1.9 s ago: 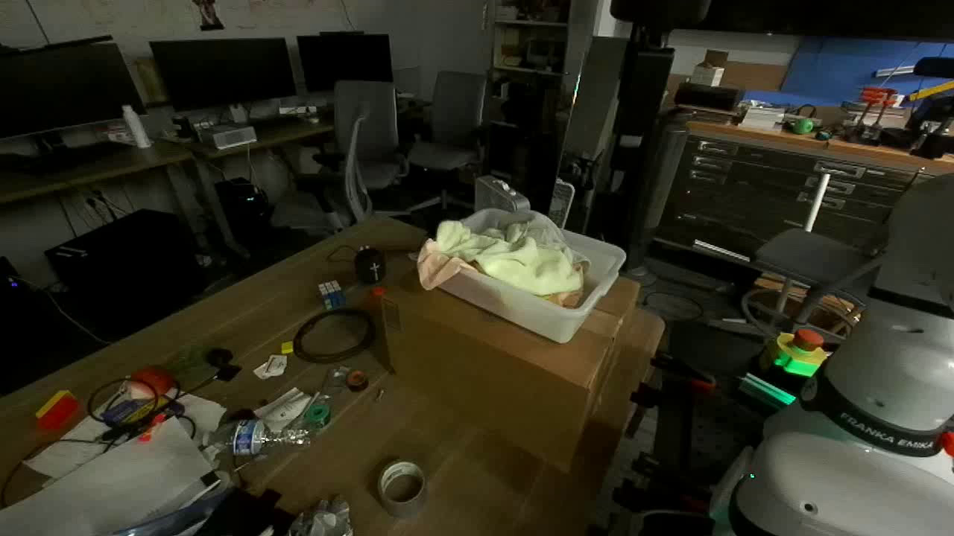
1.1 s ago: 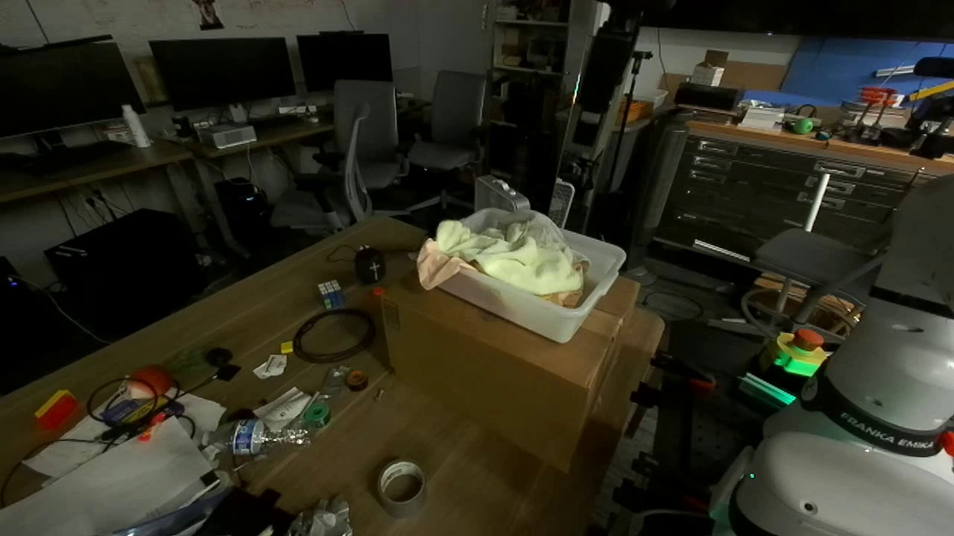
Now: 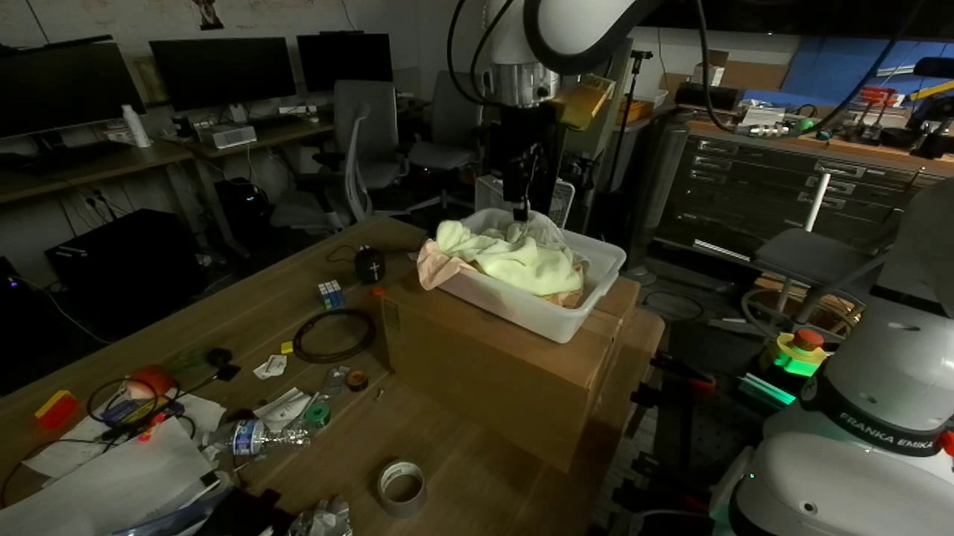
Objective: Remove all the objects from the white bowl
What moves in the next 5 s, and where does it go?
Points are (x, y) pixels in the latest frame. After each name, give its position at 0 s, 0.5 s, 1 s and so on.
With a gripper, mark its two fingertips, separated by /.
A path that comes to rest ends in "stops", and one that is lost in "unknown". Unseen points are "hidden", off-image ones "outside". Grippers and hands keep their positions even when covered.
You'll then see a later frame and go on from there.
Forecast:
pale green towel: (511, 258) (511, 258) (511, 258) (511, 258) (511, 264) (511, 265) (511, 258) (507, 219) (492, 160) (469, 213) (440, 342)
gripper: (538, 192)/(522, 218) (530, 206)/(516, 231) (521, 221)/(507, 246) (522, 229)/(509, 254) (519, 247)/(509, 272) (517, 264)/(511, 278) (509, 238)/(508, 240) (497, 182)/(496, 183) (487, 82)/(486, 83) (439, 85)/(437, 87) (372, 163)/(367, 173)

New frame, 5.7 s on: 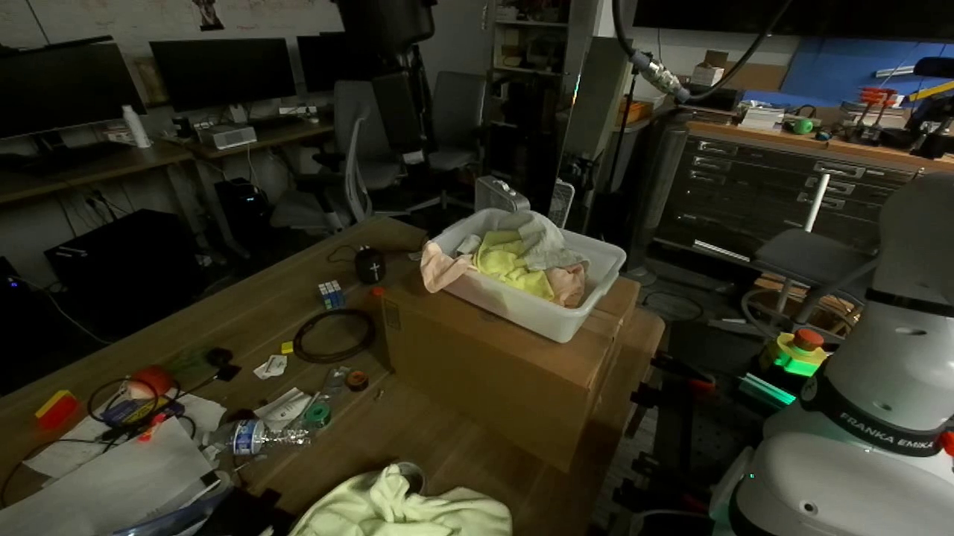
gripper: (429, 149)/(423, 180) (491, 176)/(482, 204) (525, 222)/(509, 248) (544, 244)/(516, 266) (550, 268)/(516, 288) (545, 271)/(514, 291) (539, 258)/(519, 283) (518, 245)/(500, 270) (508, 233)/(493, 257) (511, 257)/(500, 281) (504, 266)/(496, 283)

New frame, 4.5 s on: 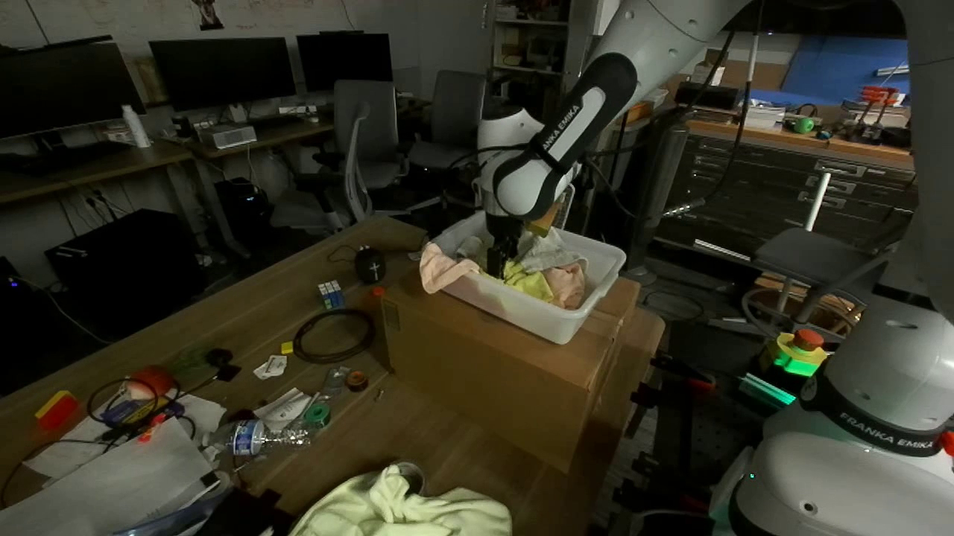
yellow cloth: (517, 277) (512, 275) (506, 269) (497, 218) (470, 175) (438, 142) (396, 209) (398, 413) (413, 475) stops
peach garment: (499, 280) (499, 278) (499, 275) (496, 246) (474, 224) (446, 211) (404, 280) (372, 427) (402, 488) stops
light grey cloth: (534, 252) (533, 250) (532, 247) (528, 228) (513, 210) (493, 196) (464, 246) (450, 392) (437, 426) stops
dark pink cloth: hidden hidden hidden (464, 237) (431, 212) (390, 188) (350, 276) (356, 467) (340, 521) stops
gripper: (511, 258)/(500, 282) (504, 267)/(496, 282) (500, 258)/(497, 261) (498, 210)/(498, 210) (487, 135)/(487, 135) (451, 128)/(451, 128) (399, 161)/(399, 161) (391, 147)/(367, 164) (442, 124)/(405, 157) (528, 130)/(516, 166) (599, 160)/(597, 195)

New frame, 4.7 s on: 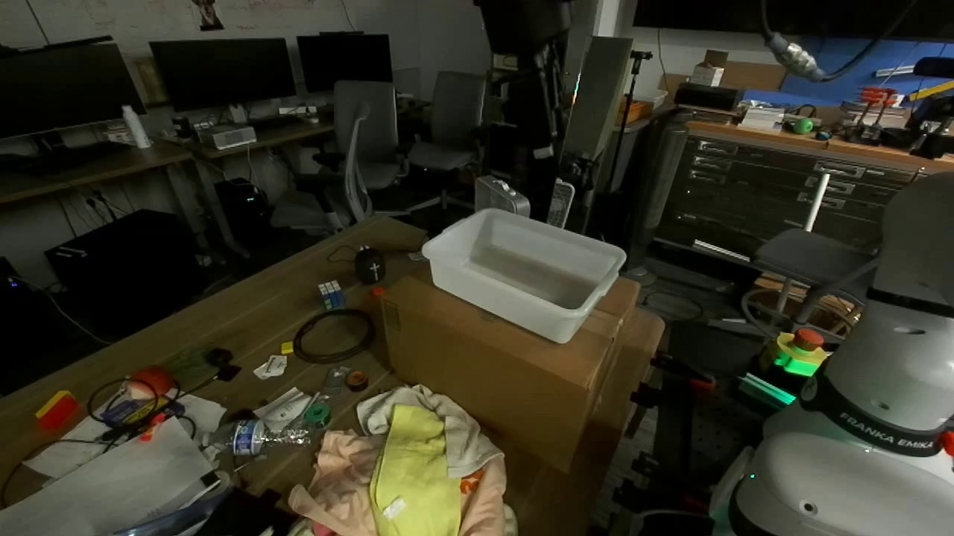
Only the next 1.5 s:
gripper: (554, 138)/(548, 173) (611, 170)/(606, 203) (617, 187)/(591, 214) (606, 186)/(587, 226)

